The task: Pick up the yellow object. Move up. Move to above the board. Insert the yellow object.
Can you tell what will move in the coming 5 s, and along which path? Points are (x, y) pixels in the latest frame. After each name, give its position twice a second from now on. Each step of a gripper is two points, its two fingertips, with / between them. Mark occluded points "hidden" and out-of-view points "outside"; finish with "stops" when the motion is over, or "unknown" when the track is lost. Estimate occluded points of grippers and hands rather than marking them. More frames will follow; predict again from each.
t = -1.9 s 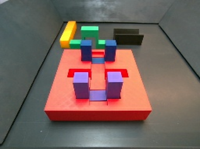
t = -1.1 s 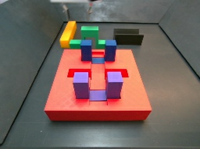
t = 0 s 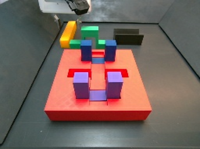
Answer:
yellow rectangular bar: (68, 34) (68, 34) (68, 34) (67, 34) (66, 34) (66, 34) (65, 35) (64, 30) (63, 22) hidden hidden
gripper: (78, 28)/(60, 28) (77, 31)/(60, 30) (77, 34)/(60, 33) (76, 36)/(60, 35) (71, 36)/(64, 36) (70, 37)/(62, 36) (69, 37)/(62, 37) (70, 37)/(62, 36) (68, 24)/(59, 23) outside outside

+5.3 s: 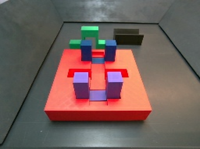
yellow rectangular bar: hidden hidden hidden (91, 9) (100, 29) (99, 47) (99, 54) (101, 56) (98, 55) (99, 56) (98, 59)
gripper: outside outside outside outside (108, 29)/(90, 29) (106, 49)/(90, 49) (106, 55)/(91, 55) (108, 57)/(93, 57) (104, 57)/(89, 57) (107, 57)/(92, 56) (105, 58)/(90, 57)

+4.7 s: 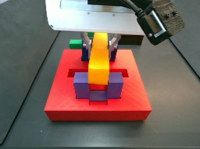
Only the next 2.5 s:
yellow rectangular bar: (100, 56) (97, 62) (100, 67) (98, 73) (99, 76) (99, 78)
gripper: (107, 57)/(92, 56) (104, 61)/(90, 60) (106, 66)/(91, 65) (104, 71)/(90, 71) (104, 73)/(90, 73) (105, 76)/(91, 76)

